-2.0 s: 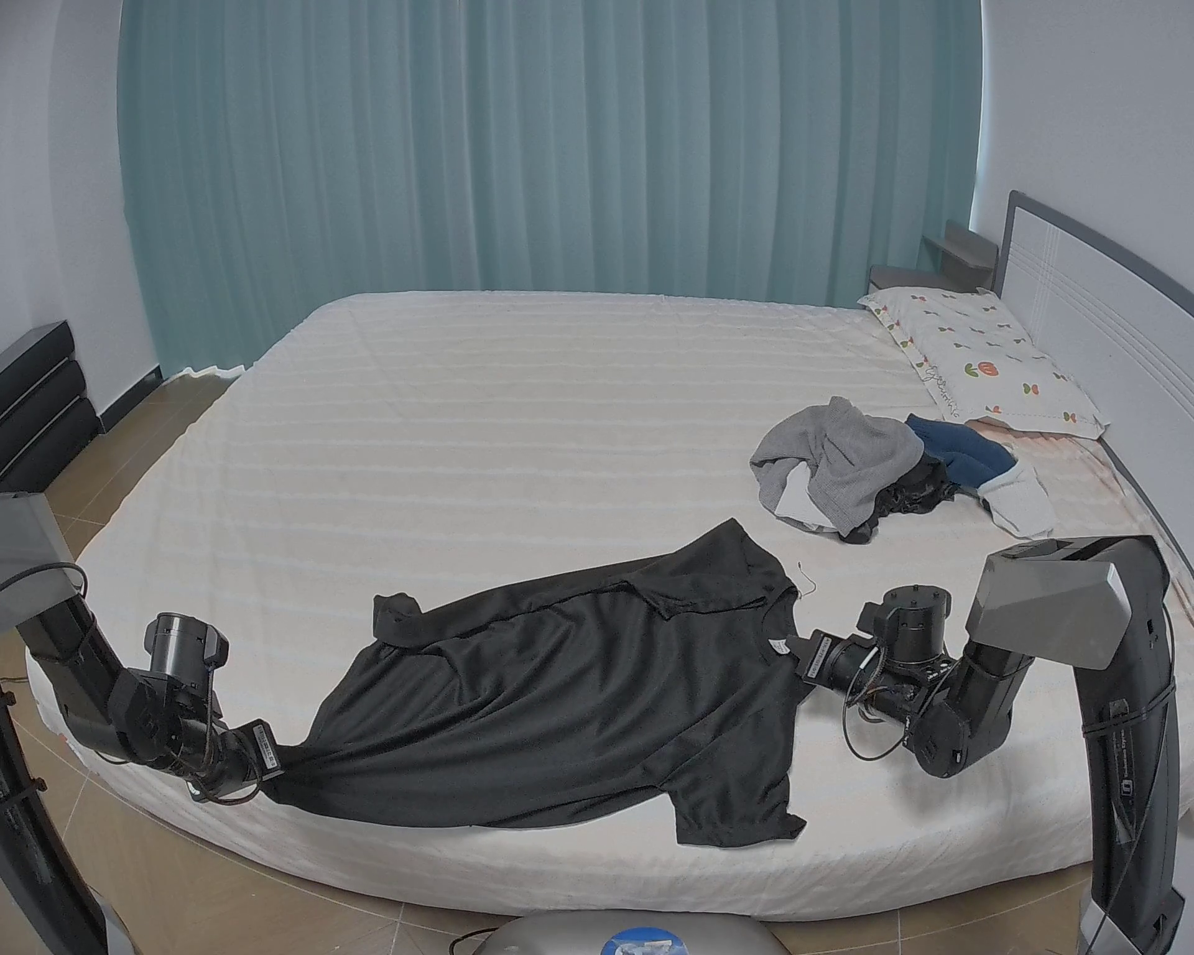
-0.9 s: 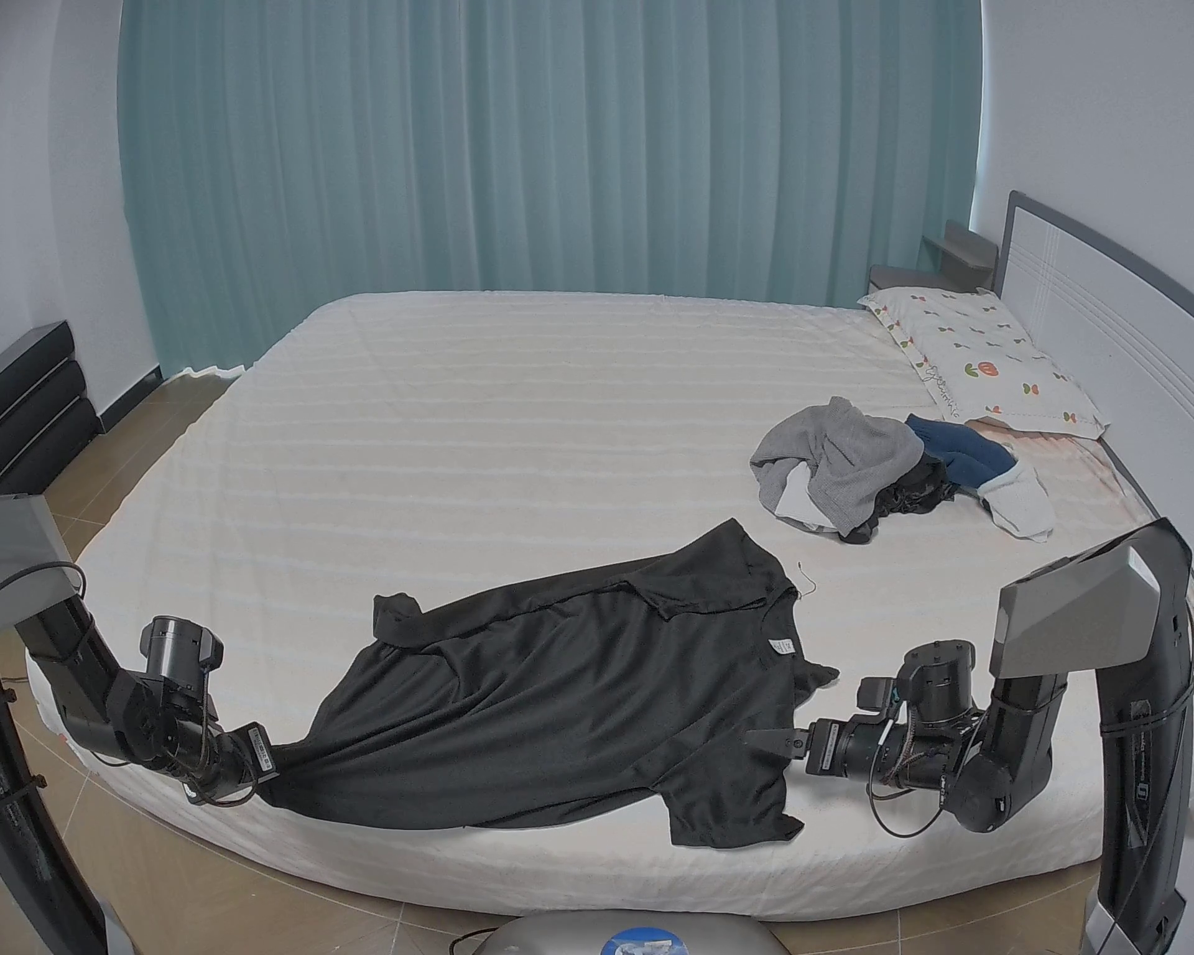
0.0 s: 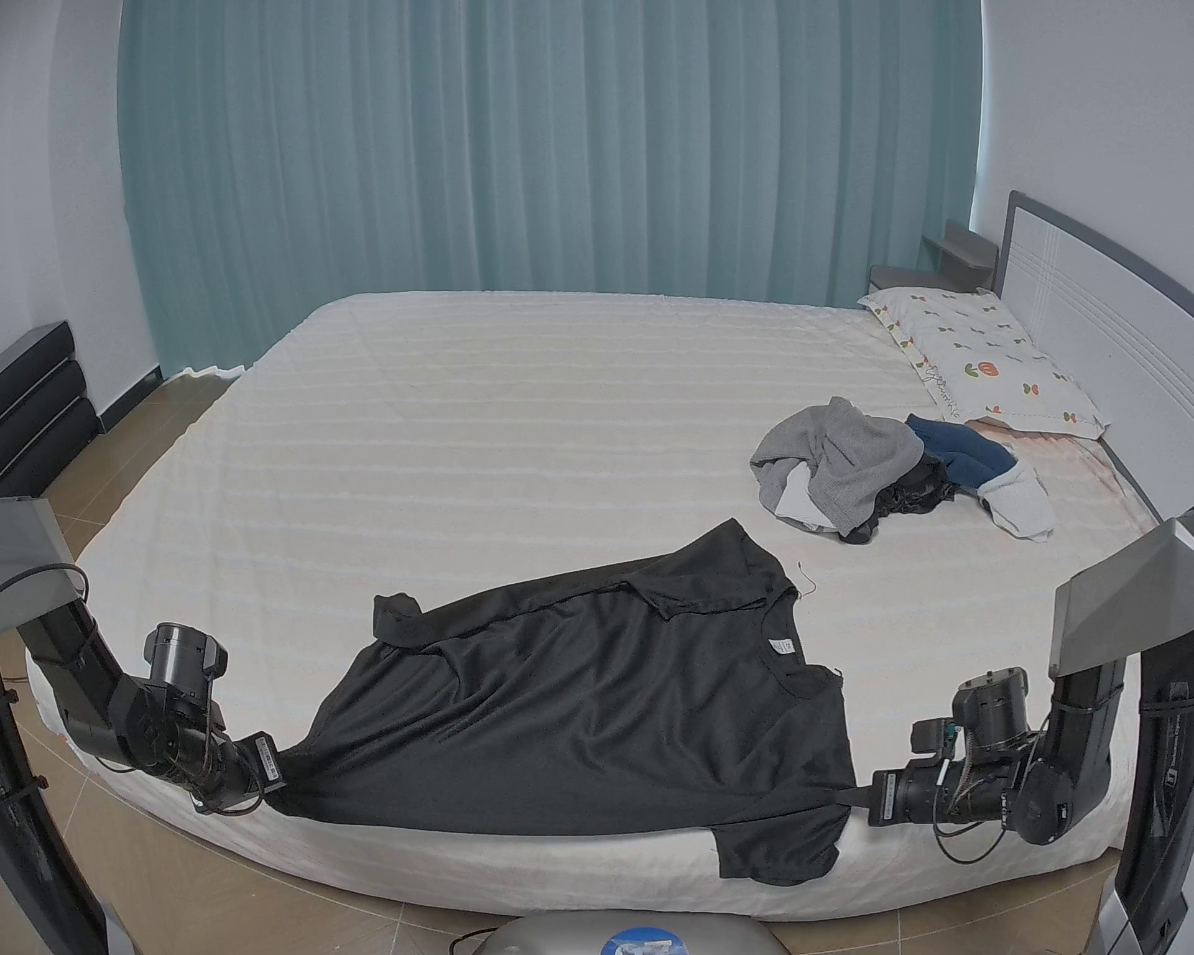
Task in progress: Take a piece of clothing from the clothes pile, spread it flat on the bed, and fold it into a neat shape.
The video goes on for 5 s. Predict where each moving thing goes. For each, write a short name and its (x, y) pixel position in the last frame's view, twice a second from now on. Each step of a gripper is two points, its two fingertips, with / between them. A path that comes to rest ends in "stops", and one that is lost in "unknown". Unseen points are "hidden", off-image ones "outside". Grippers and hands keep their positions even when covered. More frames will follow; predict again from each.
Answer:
black T-shirt: (597, 709) (600, 716) (604, 724) (622, 728) (645, 730) (667, 733) (672, 735) (672, 738) (670, 763) stops
robot's left gripper: (271, 792)/(276, 790) (289, 816)/(294, 815) (260, 828)/(335, 808) (267, 809)/(338, 781) (265, 804)/(336, 776) (281, 799)/(349, 761) (300, 804)/(369, 763) (305, 800)/(373, 758) (312, 763)/(379, 717) (362, 689)/(429, 641) (419, 666)/(488, 624)
robot's right gripper: (850, 789)/(853, 789) (880, 798)/(883, 797) (852, 769)/(903, 783) (848, 746)/(885, 781) (847, 743)/(884, 778) (850, 729)/(886, 765) (851, 724)/(887, 761) (850, 725)/(886, 761) (847, 729)/(883, 765) (845, 734)/(881, 771) (842, 740)/(878, 777)

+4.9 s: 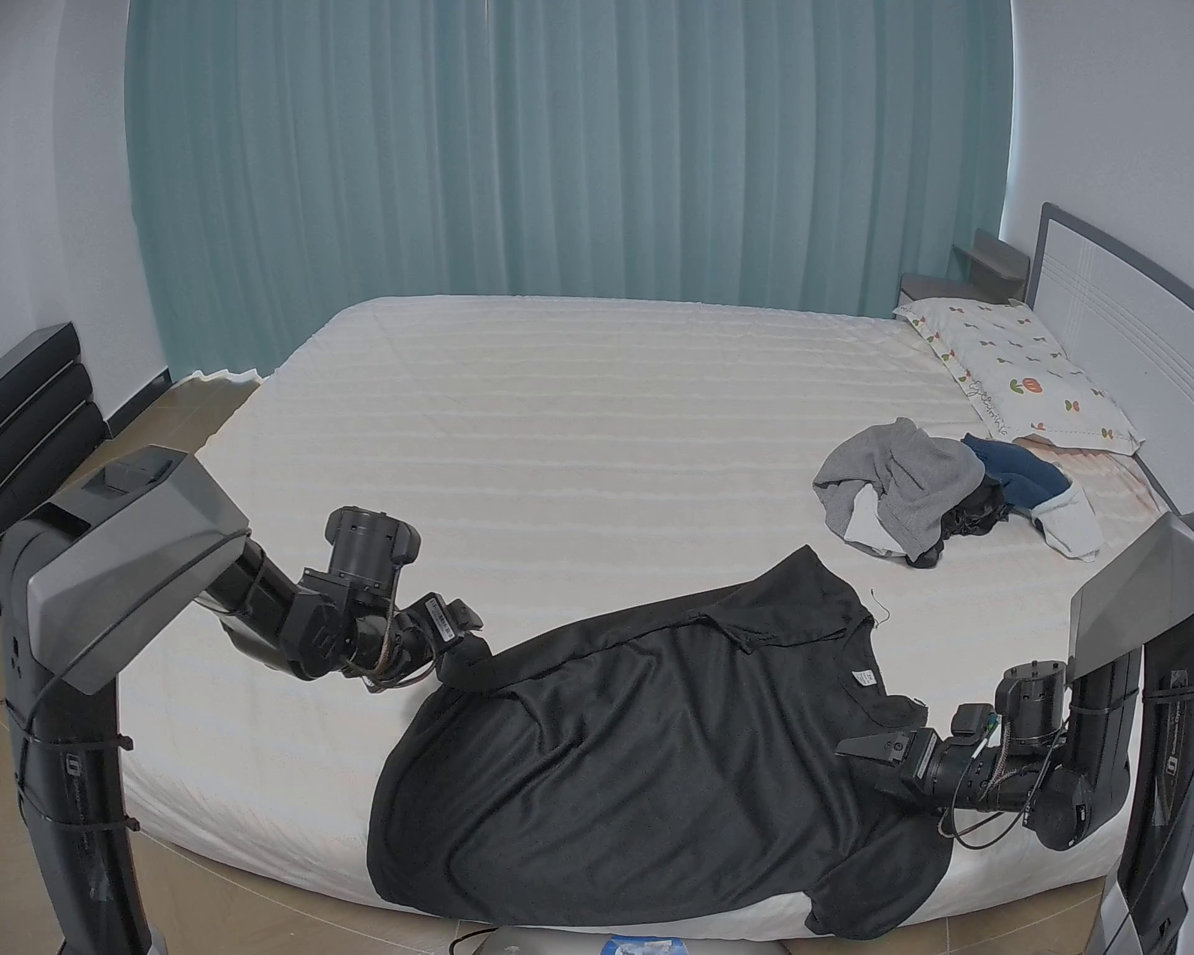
black T-shirt: (670, 765) (670, 765) (656, 751) (640, 709) (640, 711) (640, 713) (638, 713) (636, 714) (634, 716) (630, 720) (619, 727)
robot's left gripper: (411, 668)/(481, 625) (452, 656)/(479, 641) (428, 531)/(431, 529) (400, 540)/(403, 537) (375, 578)/(425, 531) (360, 624)/(412, 573) (335, 733)/(394, 685) (327, 765)/(390, 724) (350, 770)/(359, 766) (300, 810)/(304, 809) (282, 827)/(287, 827)
robot's right gripper: (842, 740)/(879, 776) (842, 740)/(878, 777) (842, 740)/(878, 777) (841, 741)/(878, 778) (840, 742)/(877, 778) (840, 742)/(877, 779) (840, 742)/(877, 779) (840, 742)/(877, 779) (840, 742)/(877, 779) (846, 733)/(885, 770) (861, 687)/(905, 723)

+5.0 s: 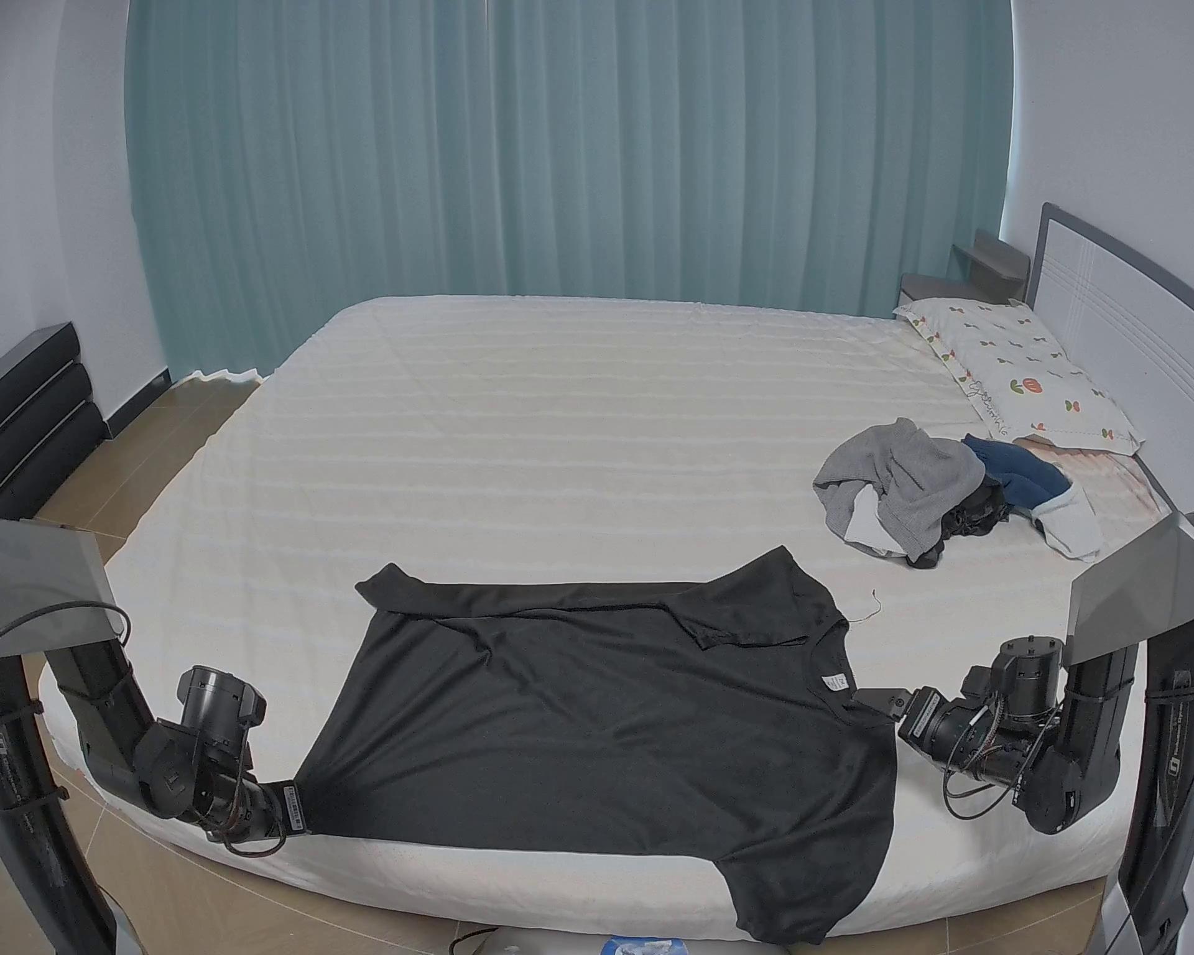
black T-shirt: (619, 727) (612, 731) (612, 733) (617, 733) (616, 735) (616, 735) (621, 735) (638, 735) stops
robot's left gripper: (282, 827)/(287, 827) (269, 848)/(274, 848) (267, 853)/(272, 853) (271, 858)/(276, 859) (265, 852)/(288, 853) (239, 833)/(320, 833) (243, 816)/(322, 811) (241, 816)/(320, 812) (265, 809)/(340, 788) (310, 779)/(370, 732) (319, 782)/(377, 730)
robot's right gripper: (861, 687)/(905, 723) (854, 695)/(902, 728) (896, 730)/(899, 732) (923, 728)/(926, 729) (908, 738)/(910, 739) (891, 708)/(939, 735) (896, 679)/(941, 718) (892, 672)/(935, 714) (829, 655)/(877, 696) (769, 627)/(824, 667) (750, 610)/(803, 654)

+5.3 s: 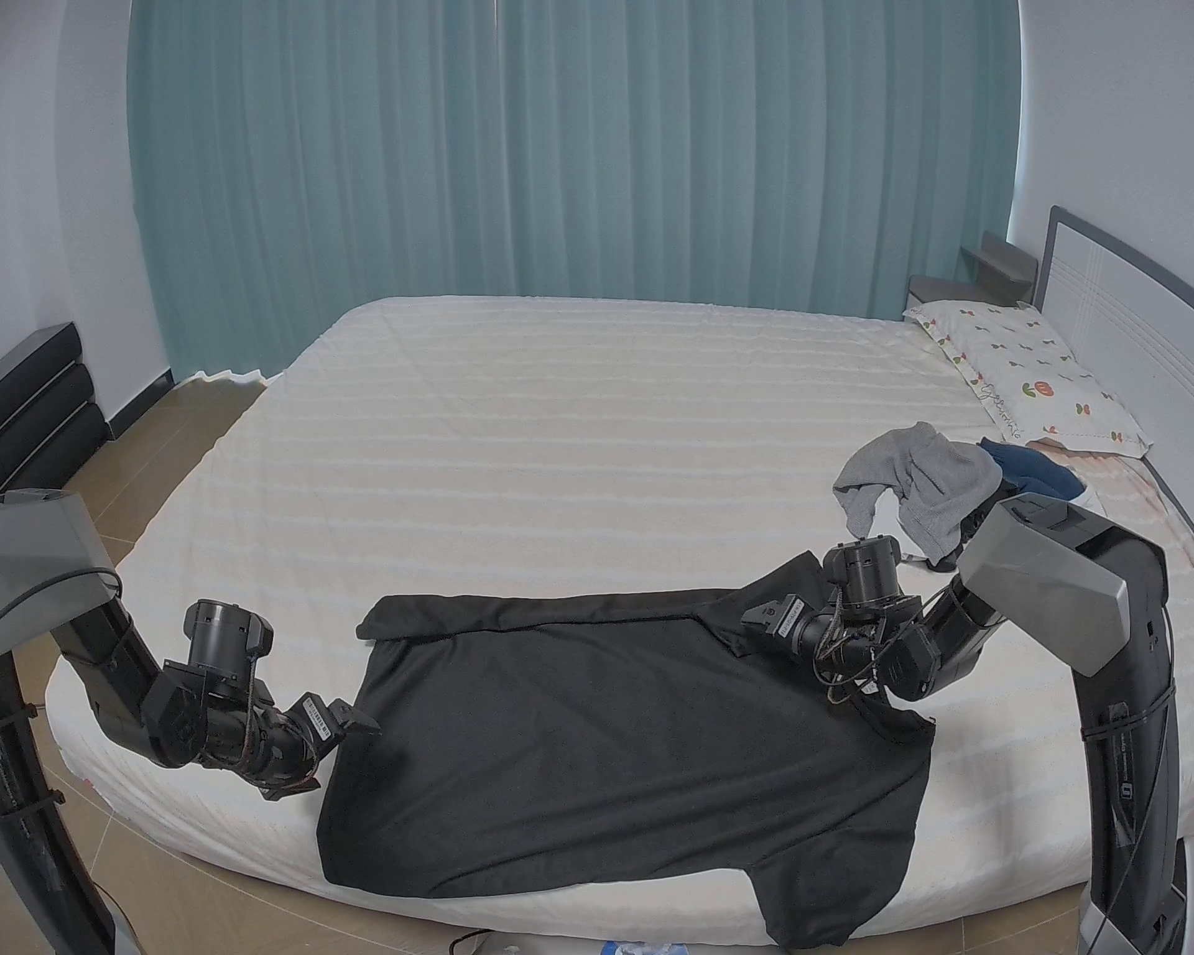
robot's left gripper: (319, 783)/(376, 731) (318, 784)/(376, 732) (318, 784)/(376, 733) (319, 785)/(377, 734) (320, 785)/(378, 735) (320, 785)/(378, 735) (320, 785)/(378, 735) (322, 761)/(376, 704) (333, 666)/(385, 608) (374, 643)/(427, 591) (404, 612)/(411, 605)
robot's right gripper: (754, 613)/(790, 643) (768, 561)/(771, 564) (751, 501)/(758, 506) (753, 465)/(804, 502) (773, 485)/(826, 519) (800, 529)/(850, 562) (820, 561)/(834, 570) (856, 554)/(859, 556) (871, 560)/(874, 562) stops

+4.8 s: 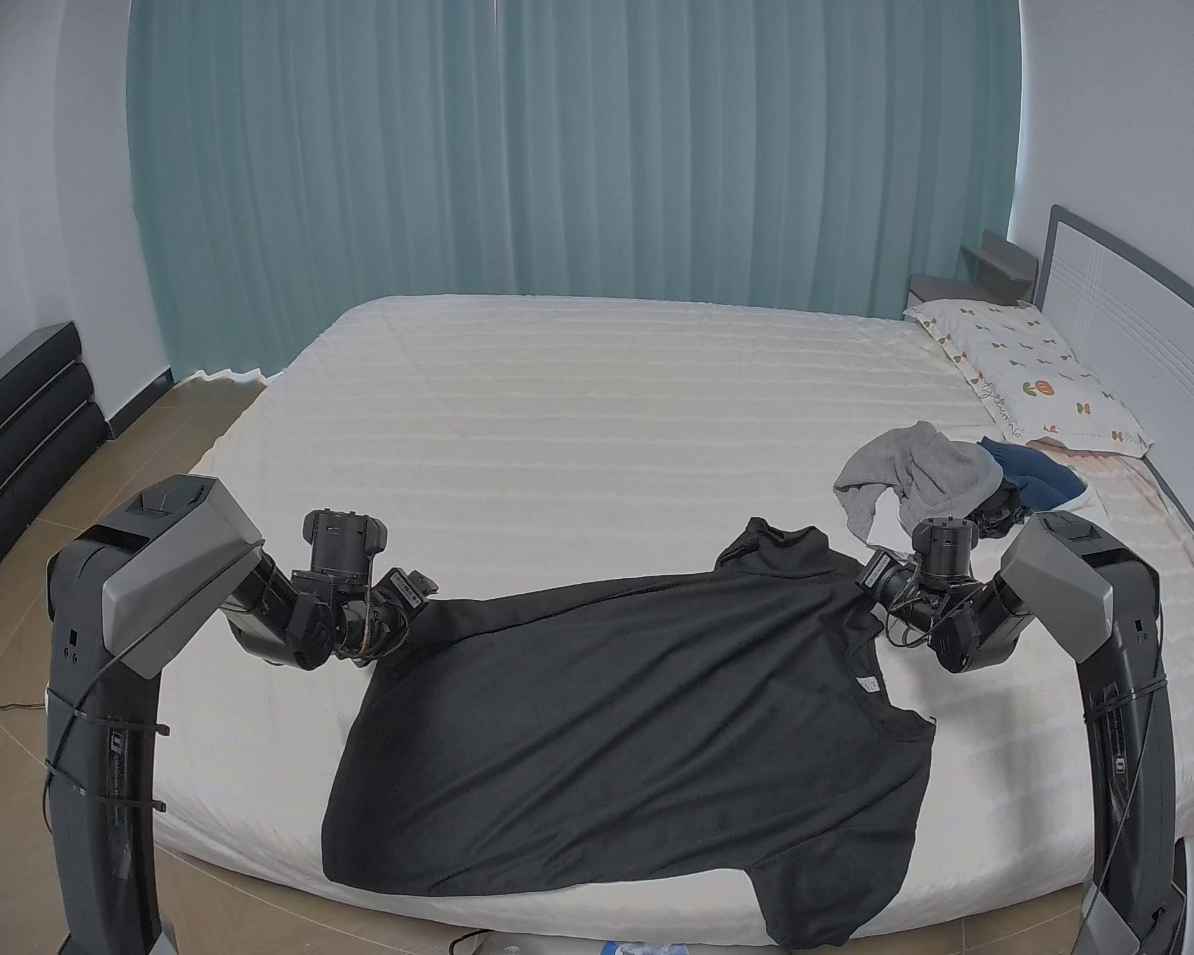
black T-shirt: (647, 735) (645, 733) (636, 705) (638, 712) (640, 718) (640, 718) (640, 718) (640, 712) (638, 682) (638, 670) (639, 670)
robot's left gripper: (388, 637)/(432, 594) (400, 574)/(403, 571) (389, 512)/(391, 509) (394, 542)/(396, 538) (371, 588)/(410, 532) (343, 623)/(385, 561) (314, 710)/(359, 644) (308, 766)/(358, 704) (310, 782)/(361, 723) (312, 789)/(363, 731) (310, 793)/(365, 739)
robot's right gripper: (871, 566)/(873, 568) (874, 559)/(877, 561) (887, 530)/(889, 532) (875, 543)/(877, 545) (854, 530)/(895, 570) (872, 550)/(913, 592) (897, 622)/(939, 665) (904, 678)/(944, 722) (890, 721)/(934, 759) (870, 742)/(905, 764) (908, 794)/(911, 795)

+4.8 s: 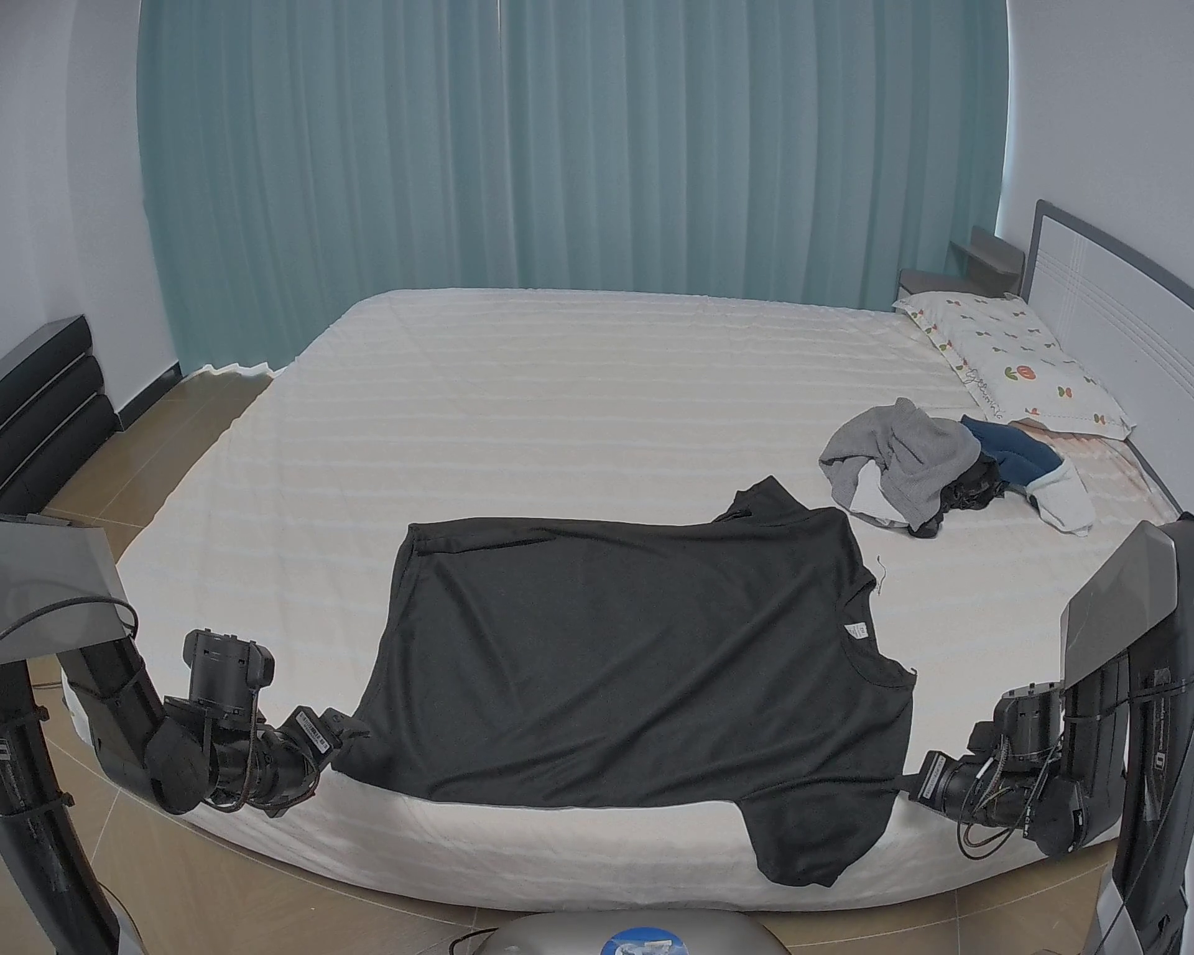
robot's left gripper: (312, 791)/(365, 734) (311, 801)/(370, 751) (320, 794)/(384, 749) (333, 783)/(387, 754) (324, 793)/(327, 791) (312, 776)/(353, 751) (340, 765)/(367, 751) (325, 783)/(329, 780) stops
robot's right gripper: (900, 778)/(903, 779) (920, 798)/(923, 799) (921, 801)/(924, 802) (921, 800)/(924, 800) (920, 798)/(923, 799) (919, 793)/(922, 793) (917, 790)/(920, 791) (916, 791)/(920, 791) (918, 789)/(921, 790) (888, 771)/(940, 790) (885, 703)/(931, 733)

